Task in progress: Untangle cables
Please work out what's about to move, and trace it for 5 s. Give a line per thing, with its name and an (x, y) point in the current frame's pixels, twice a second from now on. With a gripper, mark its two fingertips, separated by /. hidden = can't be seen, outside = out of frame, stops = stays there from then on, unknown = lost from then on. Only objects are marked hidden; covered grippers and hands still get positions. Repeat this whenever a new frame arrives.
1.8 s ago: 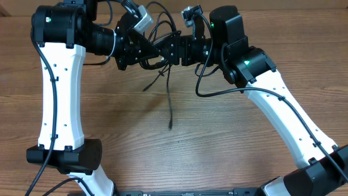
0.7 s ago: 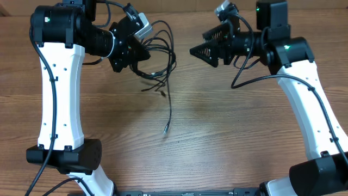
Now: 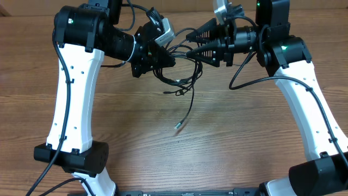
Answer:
thick black cable with silver plugs: (182, 63) (182, 64) (189, 62) (194, 64) (200, 65) (206, 60) (206, 59) (206, 60) (165, 47) (140, 48) (142, 51)
thin black cable: (182, 75) (182, 76) (190, 75) (197, 75) (204, 74) (209, 69) (206, 67) (200, 63) (174, 53) (140, 52) (137, 55)
black USB cable: (184, 79) (184, 81) (191, 81) (193, 81) (194, 75) (200, 68) (198, 67) (194, 63) (164, 56) (135, 55) (143, 63)
robot's left gripper: (174, 62)/(174, 62) (174, 62)/(174, 62) (171, 56)/(174, 68) (154, 32)/(174, 50) (150, 36)/(174, 44) (194, 43)/(205, 45) (202, 46)/(210, 50) (199, 54)/(199, 54) (145, 29)/(145, 29) (143, 34)/(143, 34) (143, 35)/(143, 35)
robot's right gripper: (188, 52)/(187, 39) (182, 51)/(181, 46) (181, 38)/(181, 38) (193, 38)/(193, 38) (211, 40)/(211, 40) (213, 37)/(213, 37) (213, 37)/(213, 37) (228, 47)/(228, 47) (252, 51)/(253, 51) (193, 38)/(207, 36) (152, 50)/(166, 43)

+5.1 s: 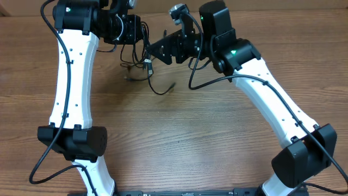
thick black cable with silver plugs: (142, 52) (147, 52) (151, 48) (175, 54) (206, 64) (202, 56) (204, 51) (205, 55) (205, 54) (202, 49) (192, 37)
thin black cable: (137, 56) (142, 56) (148, 57) (182, 58) (217, 64) (210, 54) (213, 49) (214, 51) (222, 50) (241, 50) (238, 44)
black USB cable: (144, 64) (150, 65) (150, 61) (152, 58) (160, 73) (155, 87) (156, 86) (157, 86) (153, 82) (141, 72) (132, 65)
robot's left gripper: (143, 35)/(143, 35) (147, 38)/(147, 38) (131, 38)/(131, 38) (90, 39)/(90, 39) (86, 41)/(87, 41) (111, 35)/(132, 36) (176, 40)/(188, 52) (193, 58)/(200, 65) (199, 66)/(200, 66) (150, 51)/(150, 51) (106, 30)/(106, 30)
robot's right gripper: (149, 49)/(162, 41) (146, 43)/(152, 41) (176, 43)/(176, 43) (251, 55)/(251, 55) (229, 56)/(229, 56) (215, 11)/(215, 11) (213, 19)/(213, 19) (214, 21)/(214, 21) (214, 22)/(214, 22) (272, 35)/(272, 35) (281, 39)/(281, 39)

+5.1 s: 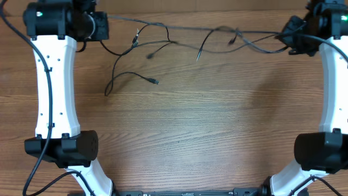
thick black cable with silver plugs: (190, 34) (155, 48) (153, 36) (156, 29) (158, 35) (162, 39) (162, 40) (159, 39) (157, 52) (166, 74) (175, 70)
thin black cable: (237, 42) (217, 53) (196, 55) (200, 69) (198, 79) (197, 79) (197, 79) (202, 77) (208, 73) (202, 78) (201, 87)
black USB cable: (130, 64) (121, 68) (123, 62) (132, 74) (136, 89) (139, 91) (139, 91) (146, 93) (159, 97) (161, 100) (163, 101)
robot's left gripper: (100, 31)/(100, 31) (84, 35)/(84, 35) (129, 22)/(129, 22) outside outside outside outside outside outside outside (164, 11)/(181, 28)
robot's right gripper: (289, 41)/(289, 41) (307, 43)/(311, 47) (247, 39)/(262, 45) (212, 43)/(226, 42) (185, 42)/(199, 37) (184, 48)/(200, 45) (179, 72)/(188, 65) (184, 69)/(184, 69) (239, 69)/(239, 69) (210, 33)/(210, 33) (208, 38)/(208, 38)

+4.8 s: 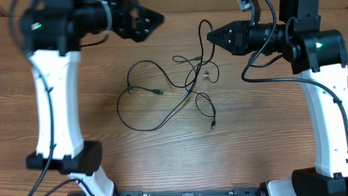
thick black cable with silver plugs: (174, 71) (177, 69) (179, 68) (162, 30) (142, 38) (128, 40) (114, 42) (110, 42) (131, 37) (143, 31) (112, 28)
thin black cable: (200, 87) (202, 87) (204, 88) (175, 82) (158, 87) (150, 91) (143, 95) (143, 96) (155, 90) (178, 76) (196, 66)
robot's left gripper: (139, 5)/(162, 18) (189, 17)/(199, 32) (204, 38)/(204, 38) outside outside outside outside outside outside outside outside
robot's right gripper: (209, 37)/(209, 37) (206, 40)/(206, 40) (211, 41)/(211, 41) (239, 40)/(240, 40) (207, 44)/(225, 46) (180, 55)/(196, 49) (146, 60)/(160, 55) (127, 76)/(139, 72) (137, 78)/(137, 78) (211, 63)/(211, 63) (231, 59)/(231, 59)

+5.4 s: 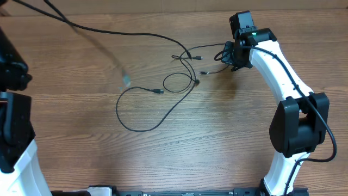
thick black cable with silver plugs: (92, 32) (68, 41) (56, 48) (25, 66) (24, 71) (25, 81) (29, 78) (30, 83) (32, 87) stops
thin black cable: (193, 68) (192, 70) (191, 70) (193, 66) (193, 64) (193, 64) (193, 64) (193, 64) (189, 64) (194, 63) (200, 63)
robot's left gripper: outside outside outside outside outside outside outside outside (33, 10)/(54, 1) (99, 11)/(122, 8) (164, 25)/(179, 35)
robot's right gripper: (232, 60)/(232, 60) (230, 57)/(230, 57) (230, 57)/(230, 57) (230, 59)/(230, 59) (231, 60)/(231, 60) (230, 61)/(230, 61) (229, 61)/(229, 61) (228, 61)/(229, 61) (215, 61)/(215, 61) (210, 32)/(210, 32) (217, 28)/(217, 28)

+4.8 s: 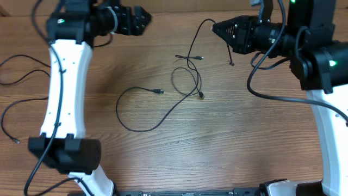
thin black cable: (198, 63) (201, 64) (205, 62) (196, 64) (184, 67) (148, 76) (96, 90) (43, 103) (34, 105) (37, 103) (38, 102)
robot's left gripper: (133, 16)/(153, 19) (186, 42)/(193, 53) (183, 45)/(182, 55) (204, 57)/(202, 66) (186, 43)/(186, 43) outside outside outside outside/(2, 28) (98, 17)/(120, 21) (165, 55)/(178, 65)
robot's right gripper: (215, 28)/(215, 28) (217, 30)/(217, 30) (220, 26)/(220, 26) (220, 25)/(220, 25) (227, 21)/(229, 21) (225, 22)/(252, 27) (225, 27)/(252, 33) (225, 30)/(251, 35) (225, 32)/(251, 37) (227, 32)/(254, 38) (249, 32)/(276, 42)

